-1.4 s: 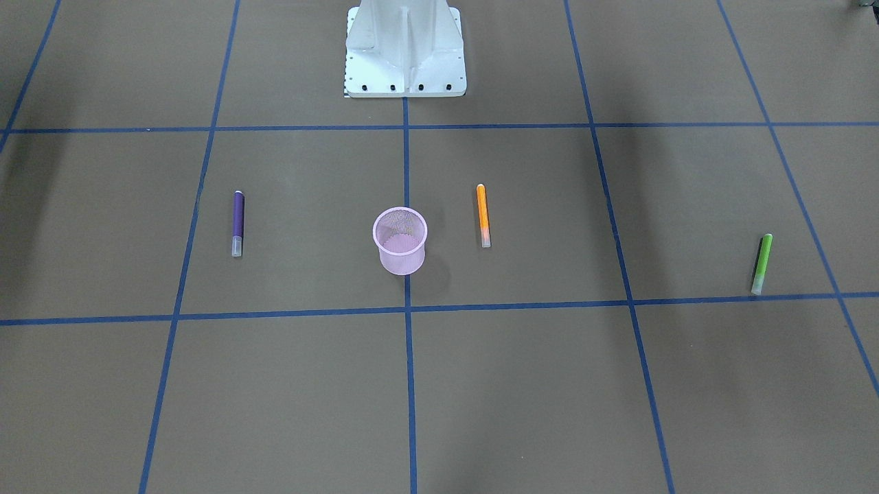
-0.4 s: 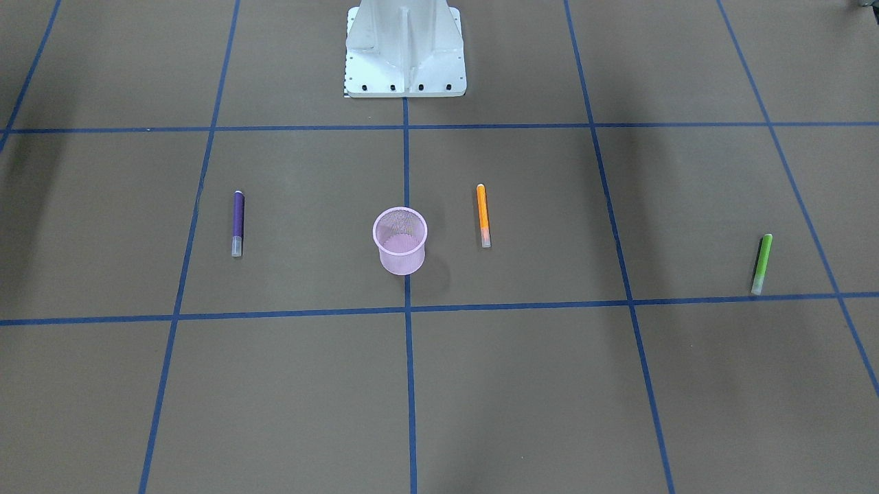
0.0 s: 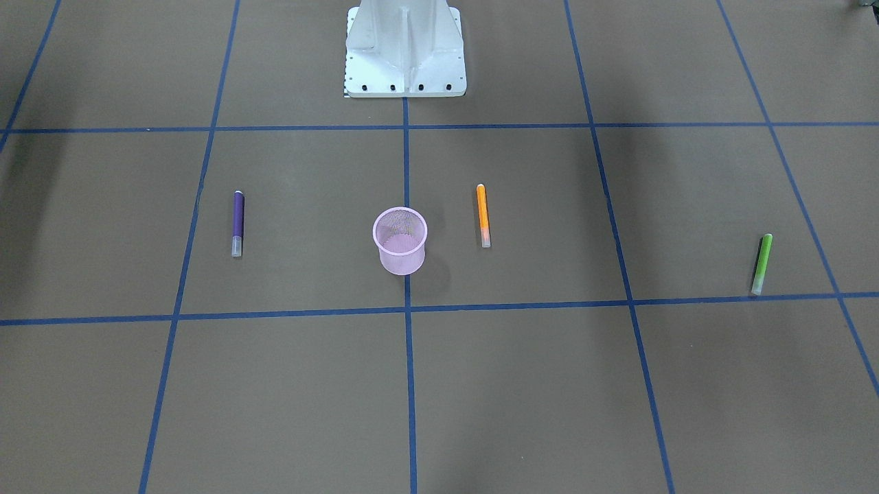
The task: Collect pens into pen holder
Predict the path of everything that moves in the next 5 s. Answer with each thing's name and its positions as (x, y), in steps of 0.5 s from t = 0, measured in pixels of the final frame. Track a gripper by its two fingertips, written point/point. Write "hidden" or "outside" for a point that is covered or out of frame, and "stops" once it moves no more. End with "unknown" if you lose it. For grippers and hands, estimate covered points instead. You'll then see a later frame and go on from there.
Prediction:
robot's left gripper: outside outside/(860, 194) (847, 265)/(794, 247) (805, 285)/(756, 267) (785, 284)/(740, 267) (778, 282)/(739, 267) (773, 281)/(743, 269) (771, 280)/(742, 268) (771, 279)/(742, 268) (768, 277)/(744, 268) (759, 275)/(750, 271)

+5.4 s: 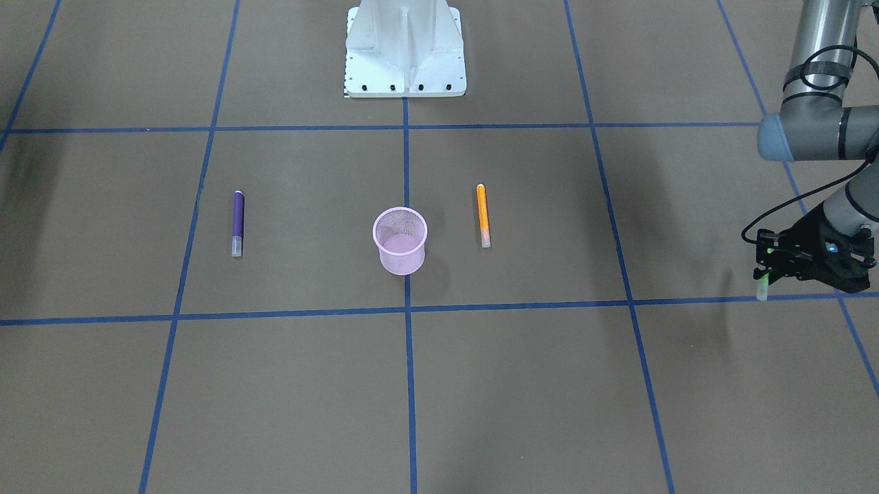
green pen: (764, 269) (762, 280) (761, 292) (753, 294) (748, 294) (744, 296) (740, 298) (740, 300) (740, 301) (739, 303) (713, 303)
robot's left gripper: (762, 280)/(753, 276) (777, 297)/(766, 293) (765, 303)/(754, 298) (755, 306)/(743, 301) (750, 307)/(739, 302) (743, 308)/(732, 303) (742, 310)/(731, 304) stops

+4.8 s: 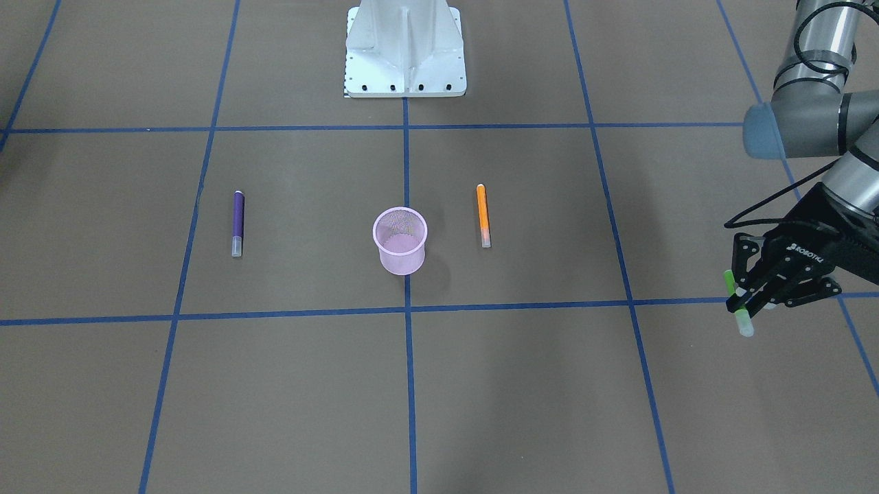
green pen: (739, 303) (685, 302) (630, 301) (519, 269) (445, 253) (394, 244) (393, 247) (397, 245) (401, 244) stops
robot's left gripper: (740, 315)/(729, 310) (740, 320)/(728, 315) (643, 315)/(632, 309) (516, 282)/(506, 275) (440, 250)/(432, 242) (393, 252)/(385, 245) (392, 255)/(384, 247) (396, 257)/(388, 251) (401, 262)/(385, 247) (405, 257)/(372, 225) (437, 254)/(398, 227)

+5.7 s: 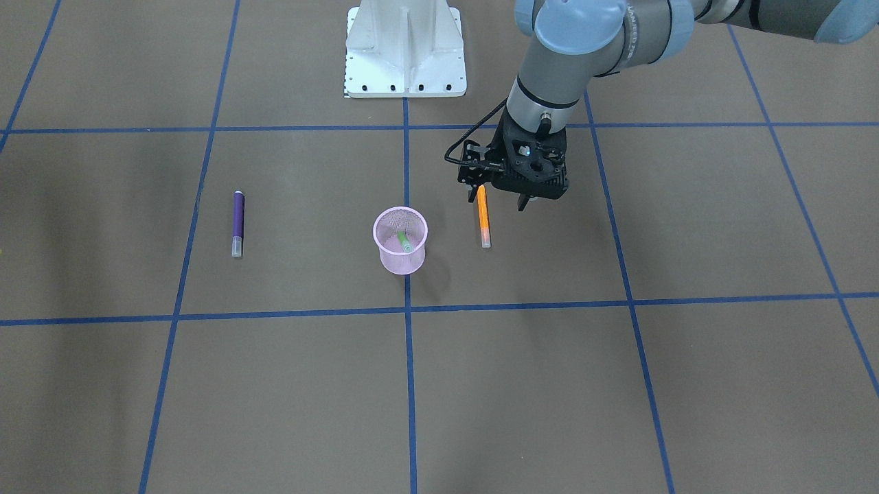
orange pen: (483, 215) (483, 215) (483, 215) (483, 215) (483, 215) (483, 215) (483, 215) (483, 215) (483, 215) (498, 226) (524, 241)
yellow pen: hidden hidden hidden (173, 261) (205, 253) (219, 250) (229, 248) (230, 248) (231, 247) (260, 240) (313, 226)
robot's left gripper: (517, 207)/(472, 199) (526, 206)/(482, 203) (517, 213)/(471, 211) (506, 224)/(462, 220) (502, 226)/(466, 223) (499, 228)/(470, 226) (496, 229)/(471, 228) (491, 229)/(476, 228) (482, 228)/(474, 227) (492, 241)/(483, 240) (532, 255)/(522, 253)
robot's right gripper: outside (70, 279)/(58, 287) (140, 269)/(129, 277) (180, 262)/(170, 270) (210, 254)/(200, 262) (228, 249)/(218, 257) (233, 249)/(223, 257) (233, 249)/(223, 257) (234, 248)/(224, 256) (255, 242)/(245, 250) (322, 222)/(313, 230)

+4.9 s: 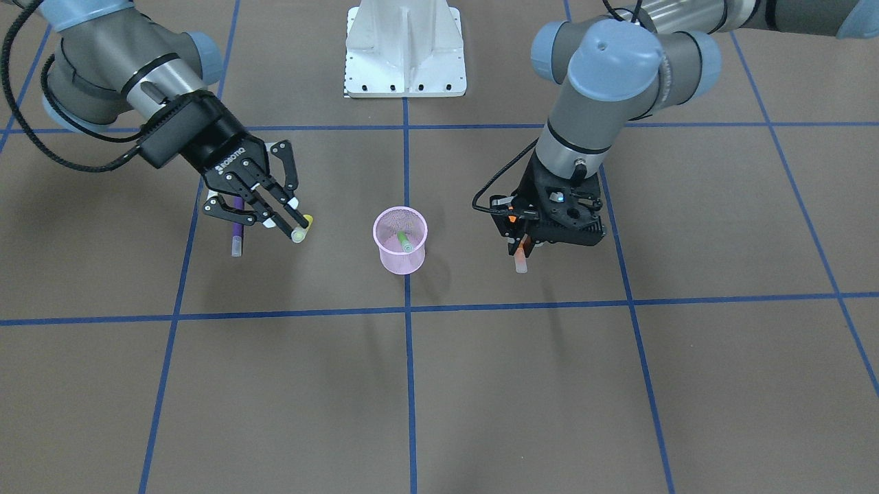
orange pen: (518, 240) (548, 246) (562, 249) (566, 251) (570, 253) (572, 254) (571, 255) (565, 259) (554, 260) (493, 236) (440, 217)
yellow pen: (302, 229) (355, 212) (380, 213) (389, 224) (398, 235) (402, 242) stops
robot's left gripper: (523, 253)/(512, 252) (556, 260)/(545, 258) (568, 264)/(558, 262) (574, 265)/(563, 263) (574, 266)/(564, 264) (576, 266)/(565, 264) (572, 270)/(561, 267) (569, 277)/(559, 272) (540, 266)/(530, 261) (490, 236)/(480, 230) (441, 224)/(433, 217)
robot's right gripper: (307, 227)/(298, 235) (368, 206)/(359, 214) (394, 216)/(385, 223) (401, 227)/(392, 233) (401, 230)/(392, 236) (407, 228)/(392, 239) (421, 209)/(375, 241) (404, 221)/(354, 249) (333, 229)/(277, 247) (285, 231)/(229, 239) (259, 236)/(204, 238)

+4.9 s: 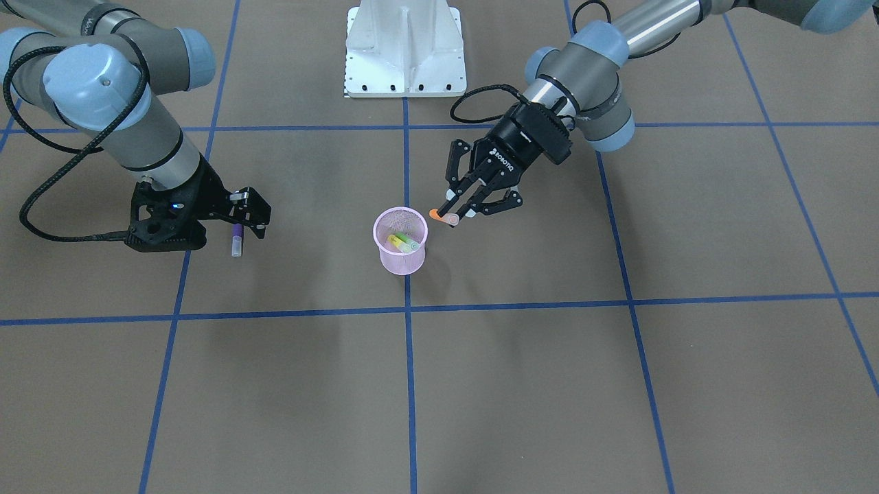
orange pen: (444, 217) (425, 219) (406, 221) (397, 226) (393, 231) (391, 234) stops
robot's left gripper: (448, 225)/(440, 218) (421, 217)/(413, 210) (406, 226)/(398, 219) (406, 235)/(398, 228) (404, 237)/(396, 230) (400, 235)/(389, 224) (404, 238)/(374, 210) (415, 260)/(380, 231) (464, 278)/(409, 247) (516, 290)/(457, 269) (524, 293)/(465, 273)

